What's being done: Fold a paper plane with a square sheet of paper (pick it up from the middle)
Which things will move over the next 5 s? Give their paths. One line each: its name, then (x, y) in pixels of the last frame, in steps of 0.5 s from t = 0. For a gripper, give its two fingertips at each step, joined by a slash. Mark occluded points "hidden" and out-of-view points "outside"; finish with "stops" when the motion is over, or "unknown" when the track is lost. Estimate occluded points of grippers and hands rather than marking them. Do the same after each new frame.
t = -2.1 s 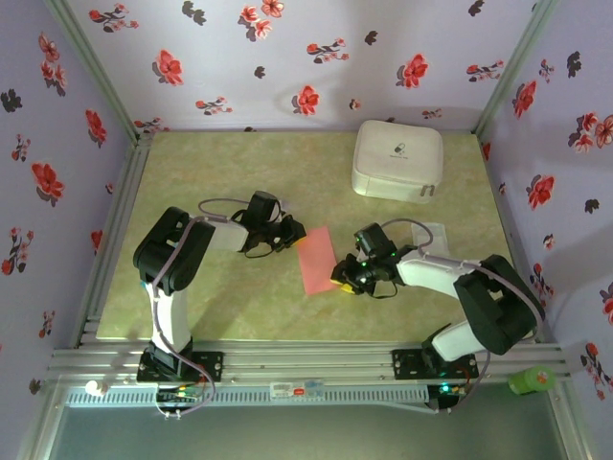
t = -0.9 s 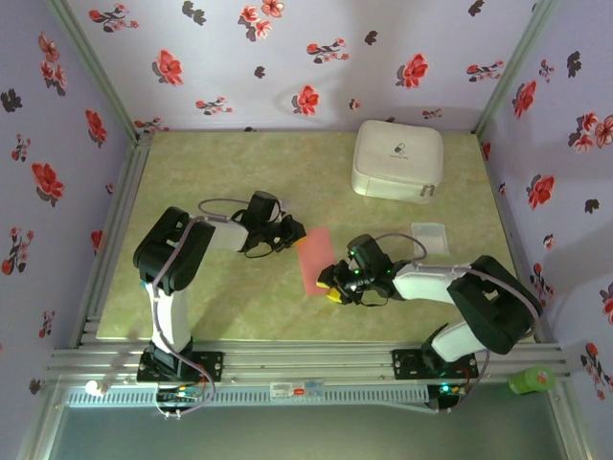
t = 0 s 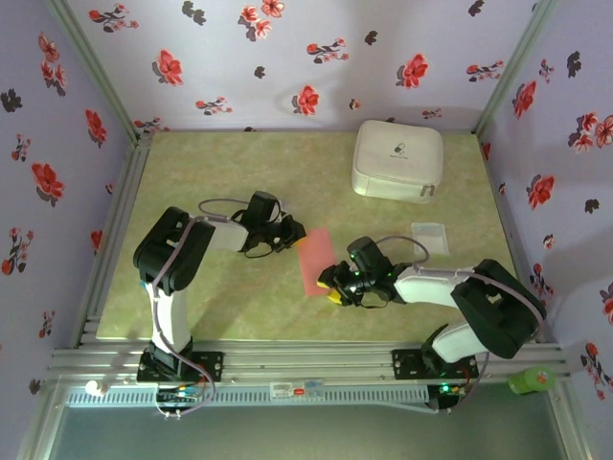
robot's left gripper: (305, 237)/(307, 236) (305, 237)/(307, 236) (305, 237)/(307, 236) (305, 237)/(307, 236) (305, 237)/(307, 236) (305, 237)/(307, 236) (307, 238)/(309, 236) (303, 226)/(310, 221) (286, 221)/(299, 217) (311, 246)/(324, 256) (324, 266)/(335, 285)
robot's right gripper: (319, 283)/(328, 293) (319, 285)/(328, 295) (321, 279)/(329, 289) (329, 272)/(339, 281) (335, 265)/(345, 274) (331, 257)/(339, 264) (327, 250)/(333, 254) stops

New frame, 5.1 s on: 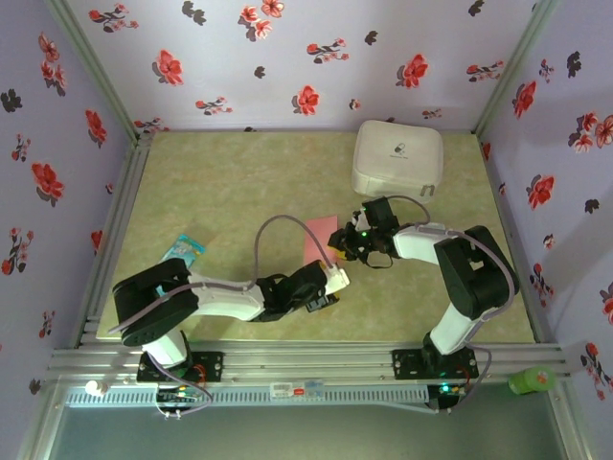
robot's left gripper: (325, 268)/(335, 289) (323, 261)/(333, 280) (328, 262)/(334, 273) (330, 268)/(330, 269) (327, 255)/(327, 255) (325, 255)/(325, 256) (326, 259)/(326, 259) (325, 261)/(326, 261) (320, 257)/(321, 257) (317, 258)/(317, 258) (316, 255)/(316, 255)
robot's right gripper: (328, 246)/(332, 250) (328, 246)/(332, 250) (328, 246)/(331, 250) (329, 246)/(332, 250) (343, 238)/(353, 245) (353, 255)/(355, 257) (335, 269)/(335, 269) (333, 271)/(333, 271) (340, 274)/(340, 274) stops

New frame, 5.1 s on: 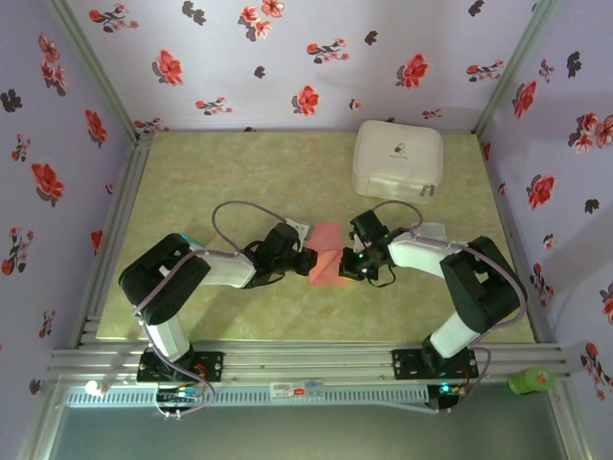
robot's right gripper: (343, 275)/(343, 275) (343, 275)/(343, 275) (343, 275)/(343, 275) (343, 275)/(343, 275) (343, 275)/(343, 275) (341, 262)/(341, 262) (322, 255)/(322, 255) (324, 261)/(324, 261) (329, 256)/(329, 256) (336, 258)/(337, 258) (334, 249)/(334, 249)

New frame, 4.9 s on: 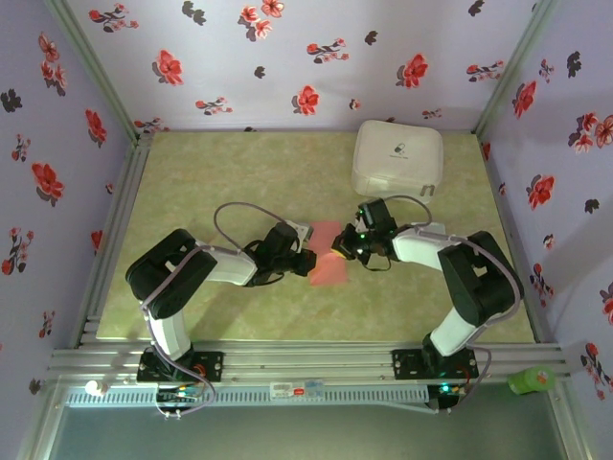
robot's left gripper: (315, 258)/(315, 258) (315, 258)/(315, 258) (315, 258)/(315, 258) (315, 258)/(315, 258) (314, 257)/(317, 258) (318, 244)/(320, 244) (330, 266)/(330, 266) (327, 272)/(329, 272) (332, 274)/(334, 274) (329, 276)/(329, 276) (326, 279)/(326, 279)

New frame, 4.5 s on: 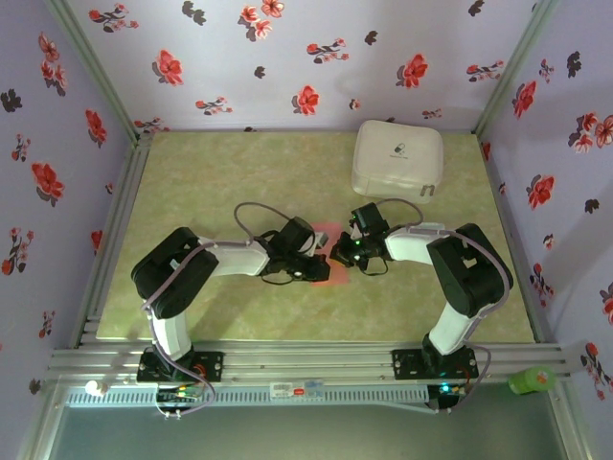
robot's left gripper: (329, 276)/(330, 276) (326, 279)/(326, 279) (323, 282)/(323, 282) (322, 275)/(323, 274) (327, 270)/(327, 270) (320, 278)/(320, 278) (314, 277)/(314, 277) (327, 274)/(327, 274) (319, 283)/(319, 283) (312, 287)/(313, 287) (327, 266)/(327, 266)

